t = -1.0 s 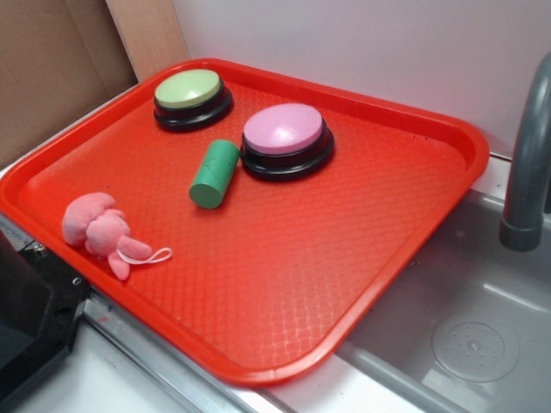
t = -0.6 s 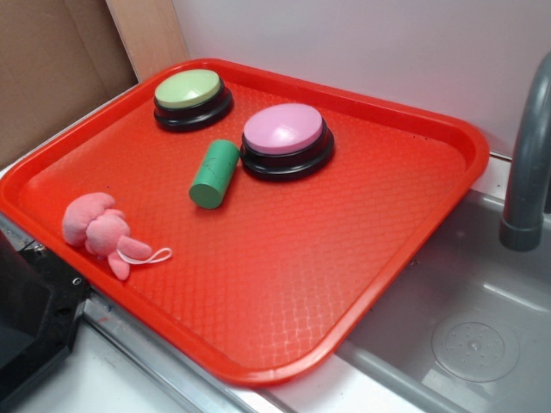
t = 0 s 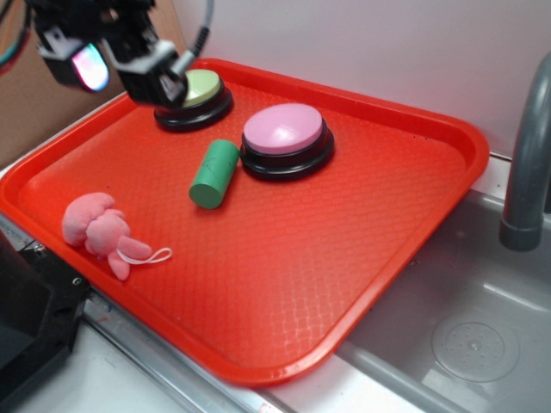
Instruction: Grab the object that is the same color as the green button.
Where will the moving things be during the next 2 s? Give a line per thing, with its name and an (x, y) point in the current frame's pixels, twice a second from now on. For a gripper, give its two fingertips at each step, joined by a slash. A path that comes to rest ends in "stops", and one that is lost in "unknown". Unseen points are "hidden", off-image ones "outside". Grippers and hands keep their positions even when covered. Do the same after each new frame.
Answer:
green cylinder block: (215, 174) (215, 174) (222, 175) (173, 93) (123, 11)
robot's right gripper: (104, 103)/(163, 114) (165, 173)/(227, 181) (199, 195)/(251, 200) (163, 152)/(209, 154) (130, 29)/(162, 45)

